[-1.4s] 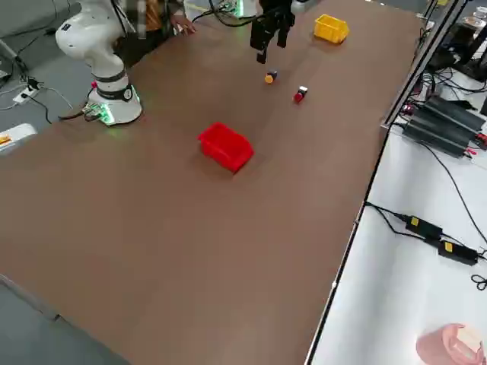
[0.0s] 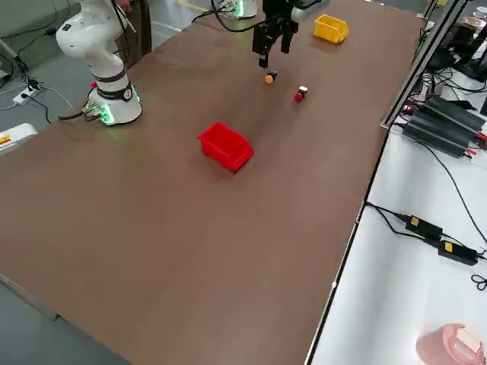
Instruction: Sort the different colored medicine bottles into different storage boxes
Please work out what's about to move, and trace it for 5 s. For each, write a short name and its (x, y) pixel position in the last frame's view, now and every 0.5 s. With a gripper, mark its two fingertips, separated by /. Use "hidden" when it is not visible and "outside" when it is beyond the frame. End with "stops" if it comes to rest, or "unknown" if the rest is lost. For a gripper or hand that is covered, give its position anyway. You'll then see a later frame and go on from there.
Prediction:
left gripper: (263, 67)/(285, 52) (272, 74)/(296, 62) (280, 79)/(306, 70) (288, 80)/(314, 71) (295, 80)/(323, 73) (297, 81)/(325, 74) (297, 79)/(325, 73) (298, 75)/(325, 70) (298, 70)/(325, 67) (296, 75)/(321, 74) (293, 82)/(316, 83)

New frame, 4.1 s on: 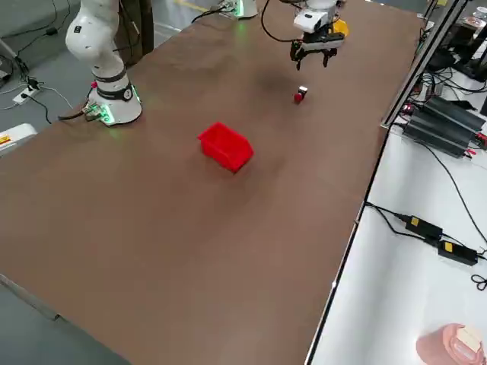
small bottle with red cap: (301, 94) (301, 94) (301, 94) (301, 94) (301, 94) (304, 94) (287, 100) (269, 107) (243, 116) (228, 127) (230, 141)
left gripper: (298, 69)/(325, 66) (295, 77)/(320, 76) (293, 84)/(315, 85) (290, 91)/(310, 94) (290, 97)/(310, 100) (300, 94)/(309, 94) (283, 102)/(292, 99) (264, 111)/(273, 105) (238, 119)/(247, 114) (225, 125)/(235, 118) (229, 126)/(244, 116)
right gripper: outside outside outside (333, 13)/(339, 17) (339, 4)/(350, 12) outside outside outside outside outside outside

